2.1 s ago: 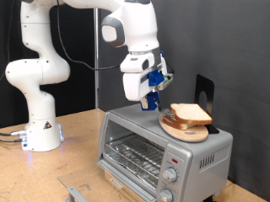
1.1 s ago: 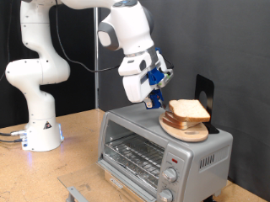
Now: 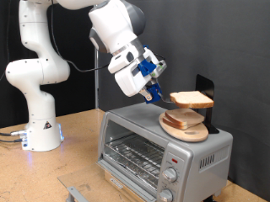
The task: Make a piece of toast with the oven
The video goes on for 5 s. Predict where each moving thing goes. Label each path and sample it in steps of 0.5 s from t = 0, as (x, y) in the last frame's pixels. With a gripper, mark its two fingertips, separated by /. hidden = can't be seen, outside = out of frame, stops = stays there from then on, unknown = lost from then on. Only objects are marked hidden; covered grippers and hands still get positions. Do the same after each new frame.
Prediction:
slice of white bread: (192, 99) (177, 96) (166, 90) (153, 87) (136, 92) (119, 105) (106, 120) (93, 136) (94, 149) (102, 155) (112, 155)
spatula with blue grip block: (158, 94) (144, 93) (134, 86) (121, 84) (103, 91) (85, 103) (72, 118) (58, 133) (59, 142) (67, 147) (78, 147)
gripper: (151, 98)/(157, 91) (138, 96)/(144, 90) (125, 88)/(131, 80) (119, 88)/(124, 80) (93, 98)/(98, 89) (81, 103)/(86, 94) (55, 119)/(62, 110) (51, 138)/(59, 127) (50, 146)/(58, 137) (61, 153)/(69, 143) (74, 153)/(80, 143)

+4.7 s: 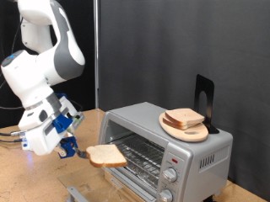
slice of white bread: (106, 156) (115, 154) (122, 149) (125, 149) (125, 154) (127, 154) (133, 153) (139, 151) (142, 150) stops
spatula with blue grip block: (72, 148) (82, 147) (89, 144) (93, 144) (90, 146) (88, 147) (93, 147) (98, 146) (99, 144) (92, 142) (80, 138)
gripper: (66, 153)/(73, 143) (78, 151)/(83, 142) (89, 147)/(93, 138) (91, 147)/(92, 139) (89, 152)/(91, 144) (79, 153)/(82, 144) (86, 152)/(88, 143) (95, 151)/(96, 142) (100, 148)/(101, 139) (83, 151)/(85, 142) (72, 149)/(76, 139)

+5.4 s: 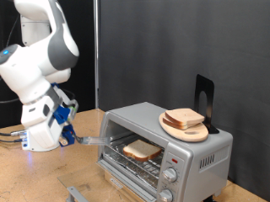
spatula with blue grip block: (71, 136) (62, 117) (80, 109) (105, 101) (114, 98) (119, 96) (124, 95) (130, 99) (135, 103) (137, 105) (138, 105)
gripper: (67, 142)/(70, 131) (57, 123)/(62, 112) (75, 115)/(78, 104) (102, 106)/(102, 96) (113, 100)/(113, 91) (119, 90)/(118, 81) (121, 100)/(121, 91) (128, 104)/(128, 95) (133, 108)/(133, 99) (137, 111)/(136, 97) (137, 104)/(135, 88)

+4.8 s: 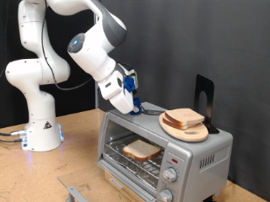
gripper: (137, 109)/(135, 94) (137, 93)/(134, 78) (138, 83)/(136, 67) (111, 81)/(114, 60) (99, 82)/(103, 60) (75, 86)/(81, 62) (69, 90)/(75, 65) (57, 103)/(64, 76) (54, 116)/(63, 89) (50, 128)/(59, 101) (49, 151)/(59, 126)

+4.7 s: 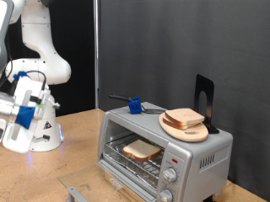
glass oven door with grey handle: (103, 190) (103, 190) (103, 190) (103, 190) (103, 190) (103, 188) (108, 175) (115, 164) (121, 160) (124, 157) (130, 154)
gripper: (50, 137)/(59, 110) (50, 162)/(60, 137) (51, 178)/(63, 153) (56, 184)/(68, 160) (63, 184)/(75, 160) (69, 180)/(79, 157) (78, 156)/(84, 131) (87, 136)/(92, 111) (96, 129)/(103, 104) (103, 124)/(107, 99) (97, 119)/(102, 95)

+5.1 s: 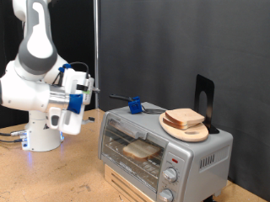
gripper: (94, 118)/(98, 94) (81, 116)/(86, 91) (77, 116)/(80, 91) (76, 141)/(80, 115) (75, 143)/(79, 116) (75, 162)/(81, 133) (79, 163)/(84, 134) (96, 180)/(101, 151) (104, 189)/(109, 160) (124, 198)/(129, 170) outside/(137, 184)

